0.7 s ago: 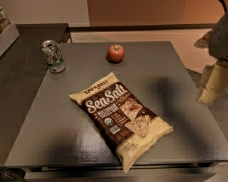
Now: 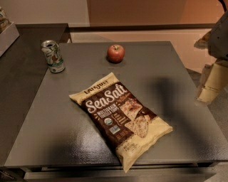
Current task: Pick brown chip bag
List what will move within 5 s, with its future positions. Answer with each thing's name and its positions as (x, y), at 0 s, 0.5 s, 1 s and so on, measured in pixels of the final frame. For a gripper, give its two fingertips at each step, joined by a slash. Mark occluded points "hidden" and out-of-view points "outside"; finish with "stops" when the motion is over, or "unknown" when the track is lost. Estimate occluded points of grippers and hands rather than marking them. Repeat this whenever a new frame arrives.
brown chip bag: (120, 117) (120, 117) (120, 117) (120, 117) (120, 117) (120, 117) (120, 116) (120, 114) (121, 113) (122, 109) (124, 98)
robot gripper: (201, 103)/(196, 45) (169, 104)/(174, 49) (138, 105)/(153, 53) (125, 107)/(144, 61) (113, 110)/(135, 69) (105, 111)/(129, 76) (105, 111)/(127, 81) (108, 109)/(125, 87) (112, 105)/(122, 93) (115, 99)/(122, 91) (120, 87)/(125, 79)

